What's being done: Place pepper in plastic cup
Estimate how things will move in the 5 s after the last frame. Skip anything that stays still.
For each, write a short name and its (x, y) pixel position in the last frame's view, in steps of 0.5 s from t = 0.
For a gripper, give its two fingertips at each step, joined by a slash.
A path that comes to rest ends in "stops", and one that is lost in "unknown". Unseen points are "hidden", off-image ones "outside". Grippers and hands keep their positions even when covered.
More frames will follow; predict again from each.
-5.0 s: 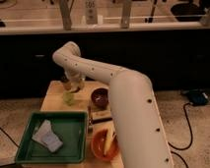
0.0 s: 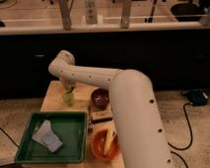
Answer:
dark green chili pepper: (71, 90) (71, 90) (72, 90) (73, 90) (73, 90) (74, 90) (74, 90) (75, 90) (76, 90) stops
robot's right gripper: (73, 90)/(72, 89) (74, 89)/(72, 89) (74, 89)/(73, 88) (75, 88)/(73, 88) (75, 88)/(73, 88) (75, 88)/(74, 88) (76, 89)/(74, 89) (76, 89)/(75, 89) (77, 89)/(75, 89) stops

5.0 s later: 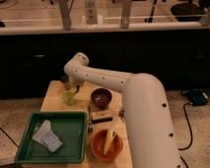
dark green chili pepper: (77, 90) (77, 90) (76, 90) (76, 90) (75, 90) (75, 90) (74, 90) (74, 90) stops
robot's right gripper: (78, 89)/(77, 89) (78, 89)/(76, 89) (76, 89)/(75, 89) (75, 89)/(73, 89) (73, 90)/(72, 90) stops

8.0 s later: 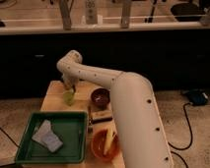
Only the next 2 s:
dark green chili pepper: (74, 90) (72, 91) (70, 94) (70, 96) (72, 97)
robot's right gripper: (73, 89)/(72, 90) (72, 91)/(71, 92) (71, 94)/(67, 96) (76, 92)/(61, 99) (78, 91)/(59, 100)

